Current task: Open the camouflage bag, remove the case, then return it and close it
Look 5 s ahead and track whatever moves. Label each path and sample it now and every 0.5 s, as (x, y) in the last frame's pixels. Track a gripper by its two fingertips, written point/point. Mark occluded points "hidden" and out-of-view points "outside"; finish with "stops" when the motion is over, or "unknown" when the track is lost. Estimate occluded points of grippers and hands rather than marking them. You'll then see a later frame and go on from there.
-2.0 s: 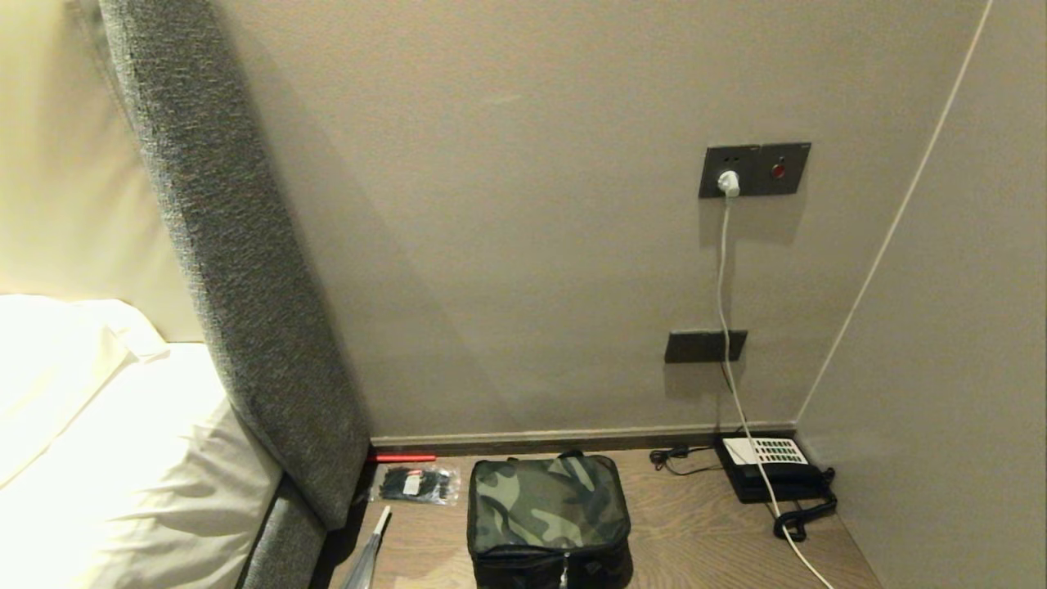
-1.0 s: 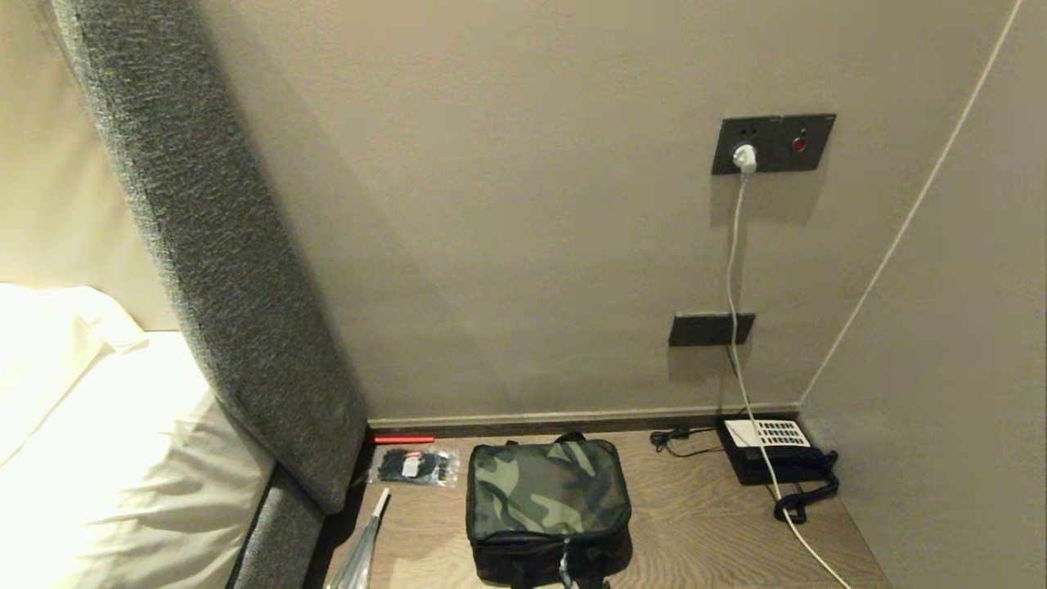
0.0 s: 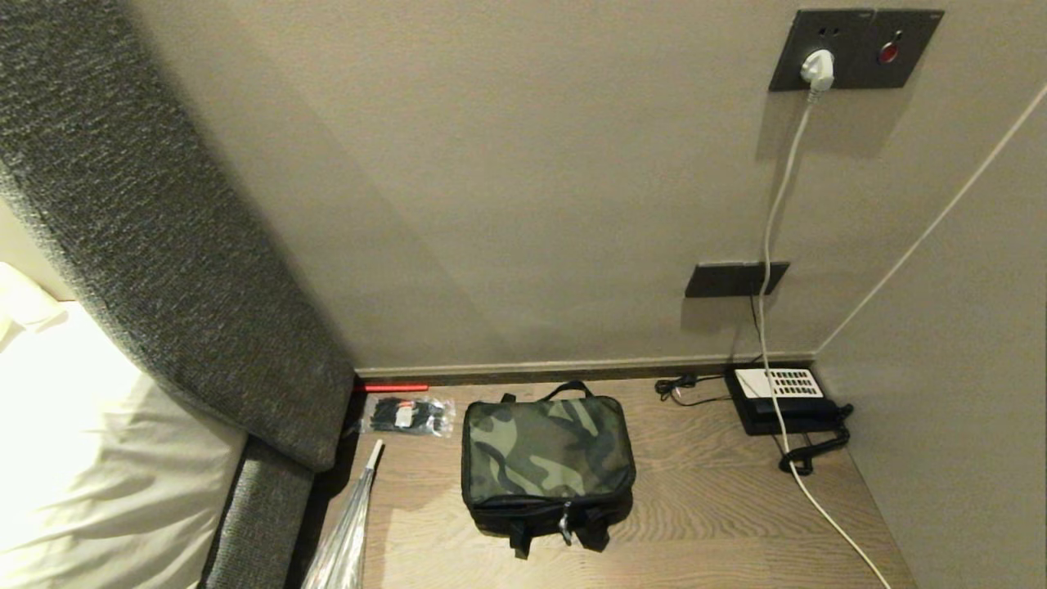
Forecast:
camouflage bag: (546, 465) (547, 444) (548, 423) (548, 405) (548, 390) stops
robot's right gripper: outside outside outside outside outside outside outside (1002, 444)/(1004, 444) (717, 392)/(718, 392) (660, 451)/(662, 450) (627, 456)/(628, 455)

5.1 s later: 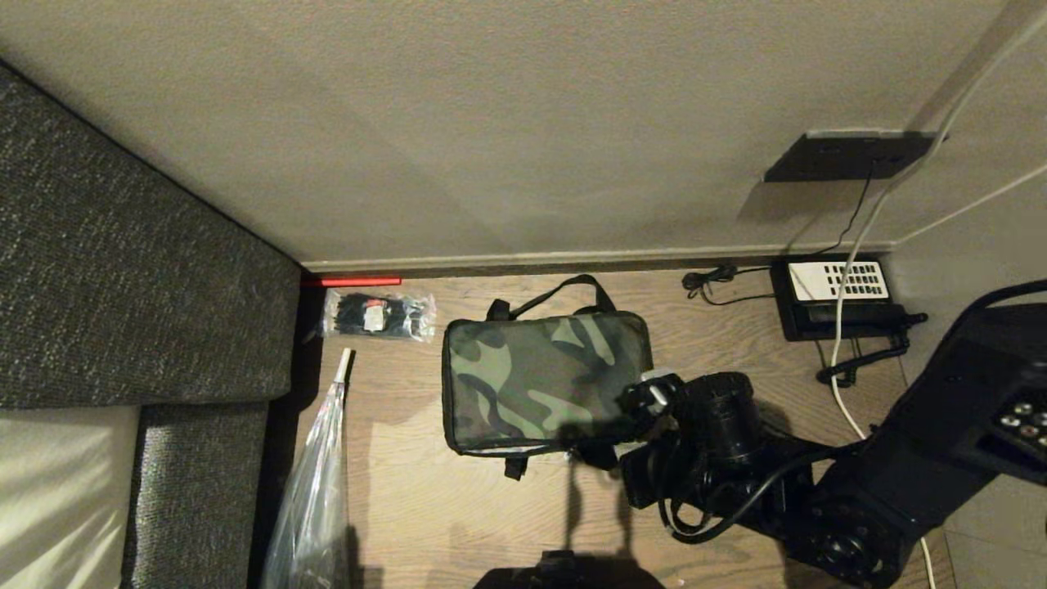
robot's right gripper: (616, 454)/(617, 454) (589, 463)/(591, 462) (564, 470)/(603, 454) (537, 448)/(591, 443) (538, 469)/(598, 460) (547, 488)/(609, 473) (552, 491)/(616, 473) (550, 499)/(614, 478) stops

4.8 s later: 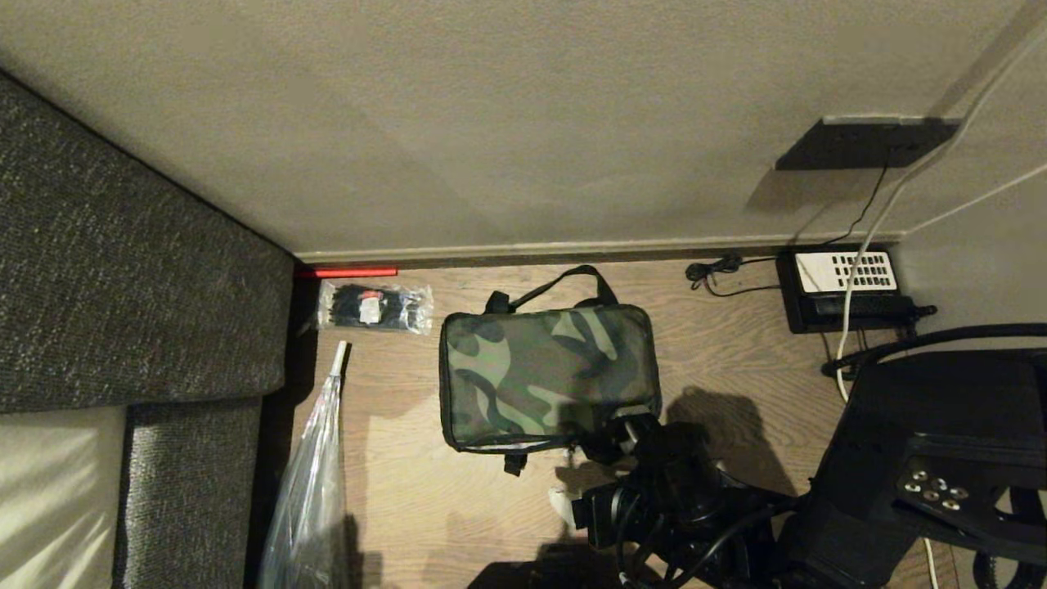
robot's right gripper: (550, 501)/(614, 479) (548, 498)/(612, 475) (544, 488)/(608, 464) (543, 491)/(606, 465) (538, 477)/(600, 447) (533, 461)/(595, 433) (534, 460)/(596, 431) (535, 453)/(597, 427) (558, 447)/(576, 439) (566, 446)/(568, 445) (576, 463)/(578, 462)

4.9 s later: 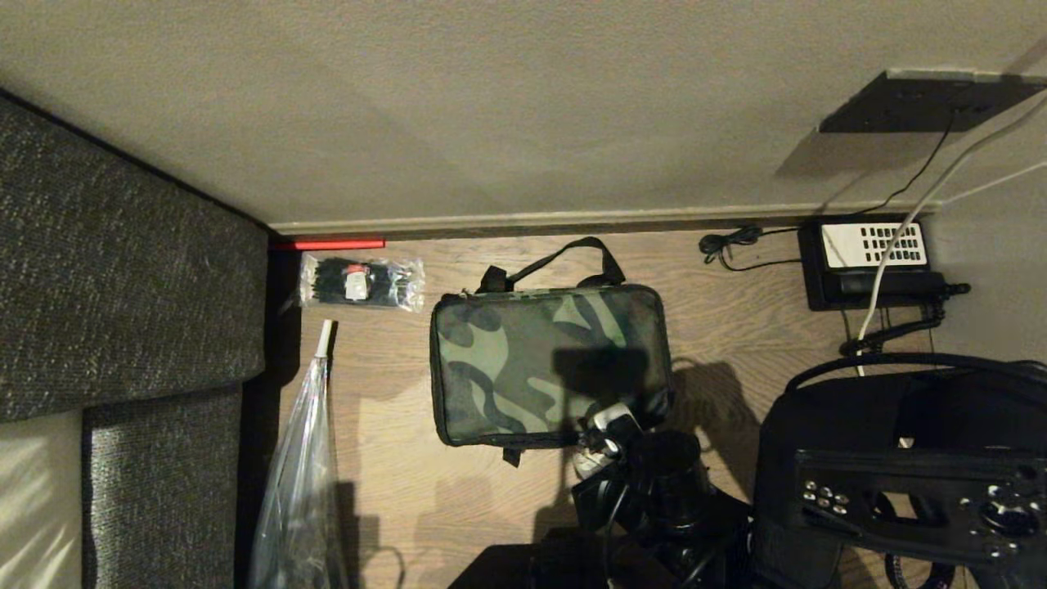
robot's right gripper: (575, 465)/(577, 464) (585, 462)/(587, 460) (597, 460)/(599, 458) (605, 461)/(607, 459) (597, 451)/(599, 450) (568, 462)/(570, 461) (560, 463)/(562, 462) (585, 449)/(587, 448) (603, 434)/(606, 433) (611, 428)/(613, 427) (615, 426)/(616, 425)

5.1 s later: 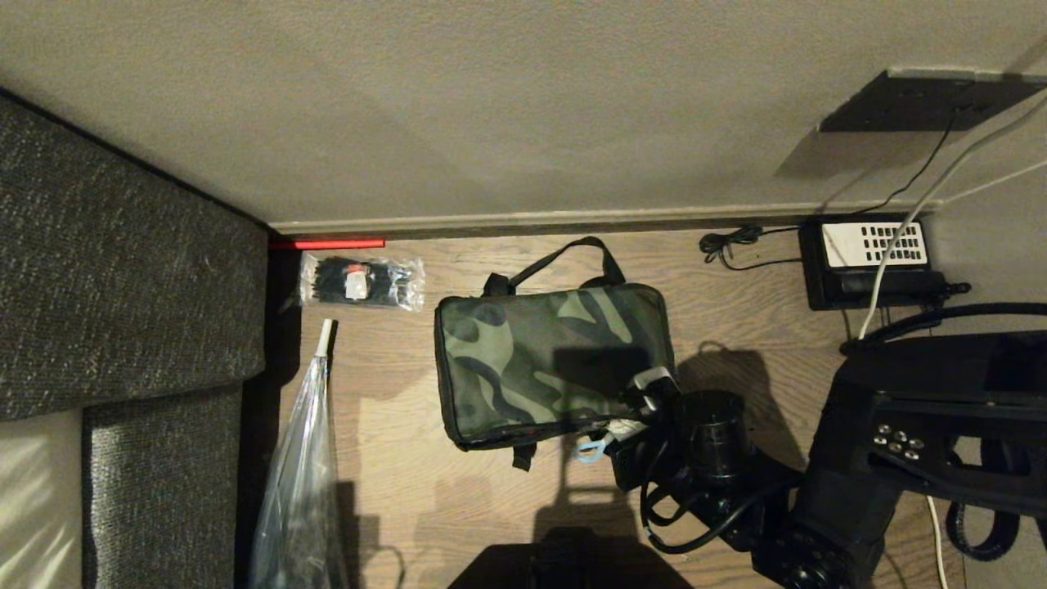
robot's right gripper: (616, 428)/(617, 427) (624, 441)/(626, 440) (634, 450)/(636, 449) (640, 454)/(642, 453) (650, 445)/(652, 444) (661, 440)/(663, 439) (678, 436)/(680, 435) (696, 430)/(698, 430) (705, 425)/(707, 424) (712, 419)/(714, 418) (707, 403)/(709, 403)

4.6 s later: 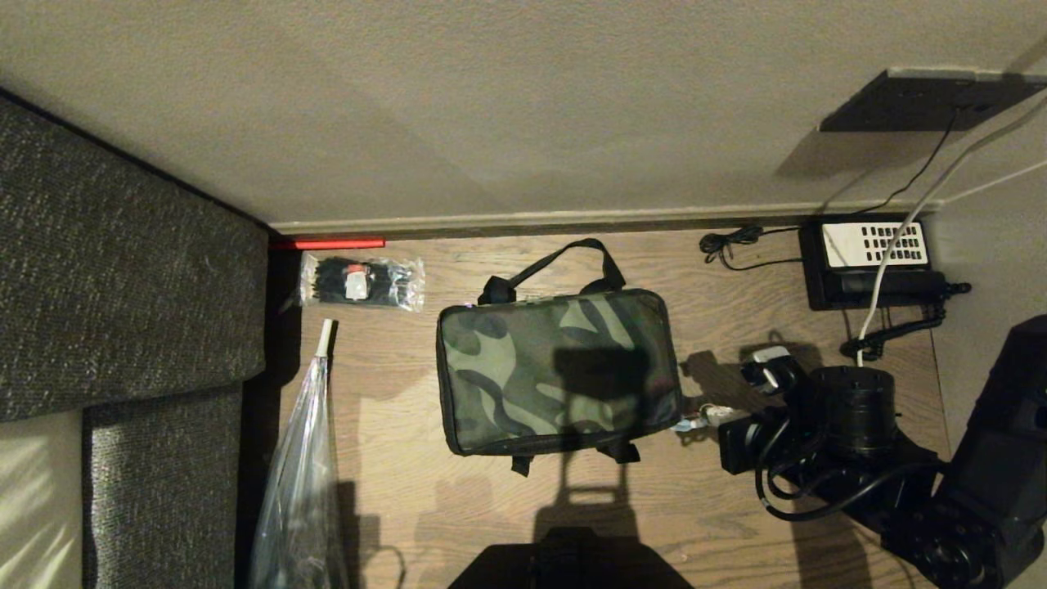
robot's right gripper: (712, 417)/(713, 416) (707, 401)/(709, 401) (699, 389)/(701, 388) (692, 375)/(693, 374) (690, 369)/(691, 368) (687, 354)/(689, 353) (683, 339)/(685, 339) (679, 321)/(680, 320) (675, 307)/(677, 307) (670, 289)/(672, 288) (667, 278)/(669, 278)

